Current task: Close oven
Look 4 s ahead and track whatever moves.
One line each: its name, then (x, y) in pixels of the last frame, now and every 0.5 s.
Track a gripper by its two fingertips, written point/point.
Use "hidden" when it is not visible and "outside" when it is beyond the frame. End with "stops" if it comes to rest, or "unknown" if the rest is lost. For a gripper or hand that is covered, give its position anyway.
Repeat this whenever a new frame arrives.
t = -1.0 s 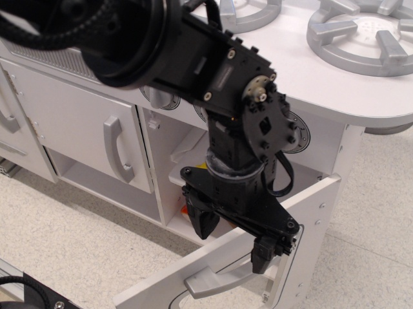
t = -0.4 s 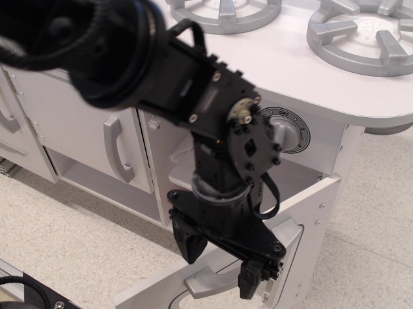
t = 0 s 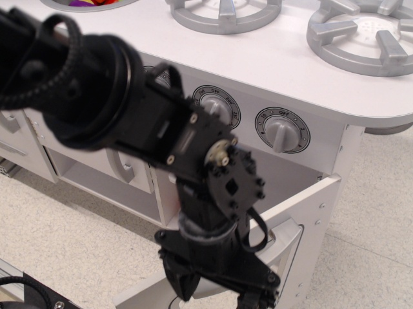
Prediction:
white oven door with window: (242, 293) (237, 285) (221, 250) (220, 242) (220, 241) (220, 241) (220, 241) (220, 217) (228, 201)
black robot gripper: (185, 301)/(243, 308) (190, 290)/(241, 300) (181, 239)/(232, 256) (171, 202)/(223, 214) (157, 186)/(212, 198) (146, 236)/(197, 256) (141, 240)/(190, 260) (158, 213)/(207, 226) (172, 198)/(219, 207)

